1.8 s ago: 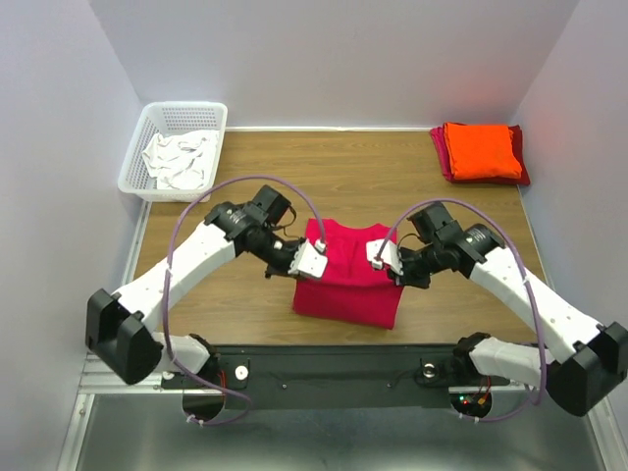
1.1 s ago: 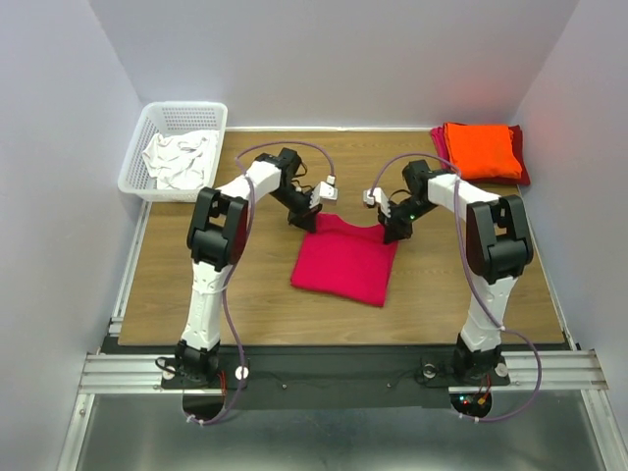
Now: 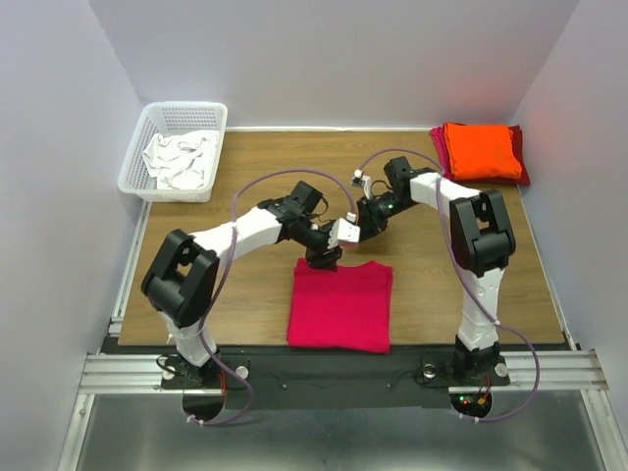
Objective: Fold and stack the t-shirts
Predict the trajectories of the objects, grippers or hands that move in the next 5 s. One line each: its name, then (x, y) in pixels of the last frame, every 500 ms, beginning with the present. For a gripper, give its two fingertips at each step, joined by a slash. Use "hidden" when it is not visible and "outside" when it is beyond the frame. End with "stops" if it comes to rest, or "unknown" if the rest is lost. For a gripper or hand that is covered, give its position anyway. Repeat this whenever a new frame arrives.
crimson pink t-shirt: (341, 305) (341, 305) (342, 304) (344, 296) (344, 293) (345, 290) stops
robot's left gripper: (339, 254)/(337, 269) (345, 274)/(345, 276) (350, 269)/(350, 269) (354, 258)/(354, 258) (356, 253)/(356, 253) (354, 249)/(354, 249) (348, 236)/(346, 248) (314, 222)/(316, 236) (315, 237)/(315, 250) (314, 245)/(314, 251) (313, 245)/(313, 250)
robot's right gripper: (352, 242)/(353, 240) (339, 260)/(341, 260) (336, 269)/(337, 269) (336, 270)/(336, 269) (335, 271)/(336, 271) (335, 266)/(336, 265) (337, 223)/(346, 215) (375, 234)/(383, 225) (379, 252)/(385, 244) (383, 253)/(384, 251) (385, 248)/(385, 248)

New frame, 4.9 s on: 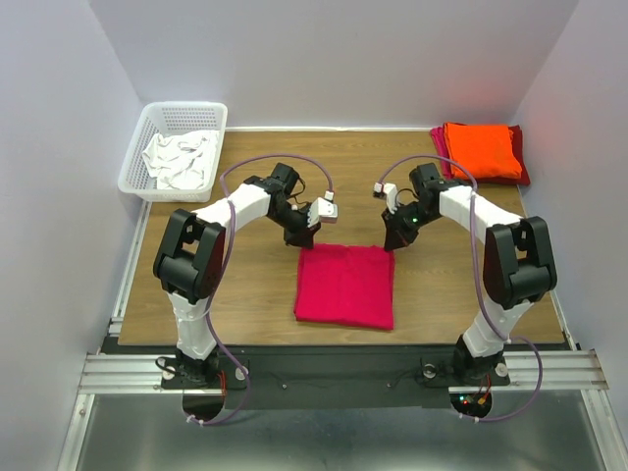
crimson pink t-shirt: (345, 286) (346, 285) (347, 282) (348, 271) (349, 260) (349, 259) (350, 250) (349, 246) (347, 244) (344, 242) (339, 239)
robot's left gripper: (314, 247)/(314, 248) (312, 246)/(312, 251) (311, 248)/(311, 248) (310, 237)/(310, 237) (287, 200)/(292, 208) (326, 227)/(328, 227) (310, 208)/(311, 208) (335, 251)/(335, 251) (323, 239)/(323, 239) (331, 276)/(331, 276) (311, 258)/(314, 258)
robot's right gripper: (384, 250)/(384, 250) (387, 247)/(387, 247) (395, 252)/(395, 252) (391, 245)/(391, 245) (379, 216)/(394, 207) (359, 235)/(366, 236) (360, 215)/(366, 217) (349, 258)/(353, 260) (356, 244)/(359, 245) (358, 278)/(360, 279) (369, 272)/(371, 273)

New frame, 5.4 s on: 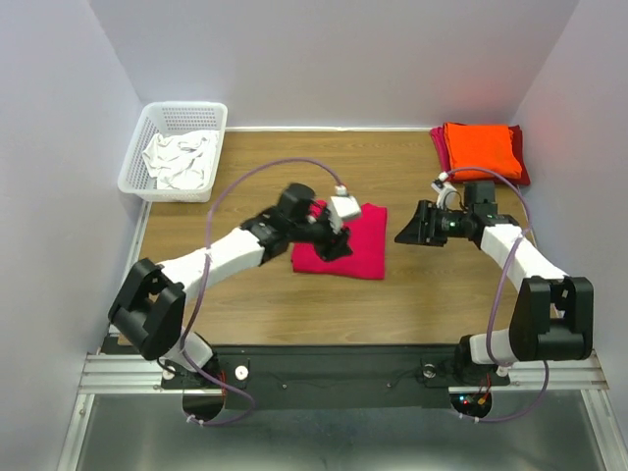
crimson pink t-shirt: (339, 239) (339, 239) (341, 236) (345, 234) (347, 235) (349, 236) (352, 235) (353, 231) (355, 227) (387, 198) (428, 162)
robot's left gripper: (344, 236)/(350, 249) (367, 274)/(367, 289) (374, 267)/(374, 267) (387, 253)/(387, 253) (389, 251)/(389, 251) (390, 253)/(390, 253) (389, 249)/(389, 249) (389, 249)/(389, 249) (383, 242)/(384, 245) (329, 202)/(340, 218) (313, 210)/(324, 225)
robot's right gripper: (394, 239)/(406, 241) (405, 240)/(420, 249) (401, 246)/(414, 258) (395, 223)/(405, 238) (391, 228)/(398, 245) (388, 228)/(393, 242) (381, 217)/(384, 227) (376, 213)/(379, 219) (377, 208)/(377, 208) (401, 168)/(401, 168) (444, 125)/(444, 125)

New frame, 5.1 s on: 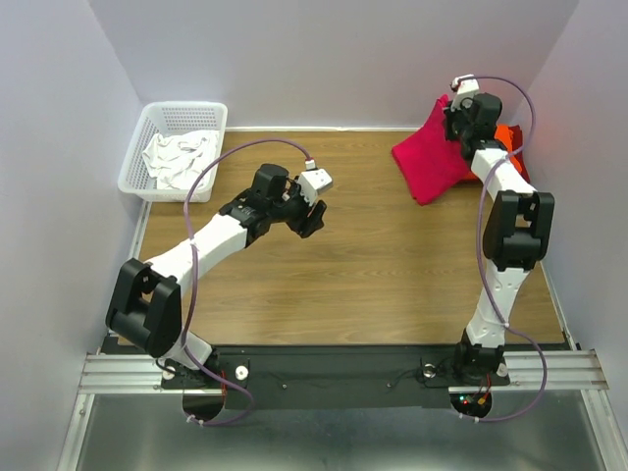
crimson pink t-shirt: (436, 155) (444, 143) (453, 135) (462, 127) (472, 130) (479, 136) (481, 143) (483, 148) stops
robot's left gripper: (312, 209)/(324, 224) (311, 209)/(323, 225) (305, 206)/(323, 229) (303, 205)/(321, 229) (302, 208)/(320, 232) (303, 205)/(321, 229) (298, 205)/(316, 227) (278, 188)/(301, 206) (250, 179)/(278, 194) (240, 222)/(268, 237) unknown
robot's right gripper: (445, 121)/(445, 121) (450, 109)/(450, 109) (457, 96)/(457, 96) (470, 88)/(470, 88) (491, 86)/(491, 86) (500, 105)/(500, 105) (500, 113)/(522, 107) (491, 110)/(523, 102) (467, 151)/(499, 140) (440, 247)/(467, 241) unknown

